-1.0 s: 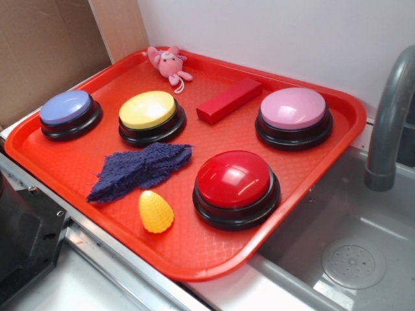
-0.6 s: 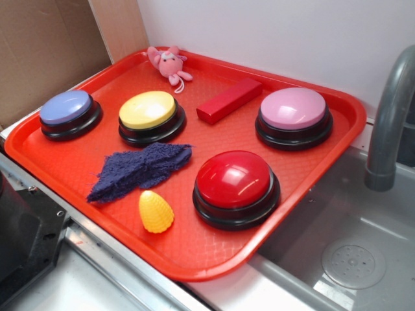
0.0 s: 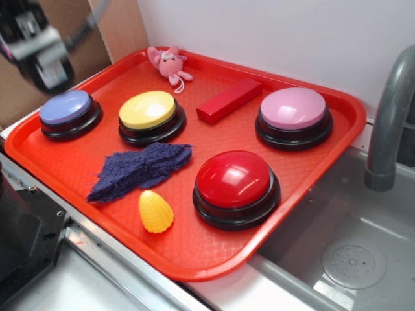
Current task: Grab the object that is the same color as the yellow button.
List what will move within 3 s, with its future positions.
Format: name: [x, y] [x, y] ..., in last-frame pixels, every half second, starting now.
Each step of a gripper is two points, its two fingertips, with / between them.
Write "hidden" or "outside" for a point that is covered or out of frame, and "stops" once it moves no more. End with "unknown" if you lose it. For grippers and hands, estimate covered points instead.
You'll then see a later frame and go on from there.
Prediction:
robot's right gripper: [41, 73]/[65, 94] [98, 154]/[126, 190] [129, 185]/[158, 226] [136, 200]/[162, 243] [142, 204]/[168, 245] [149, 214]/[169, 246] [140, 186]/[156, 211]

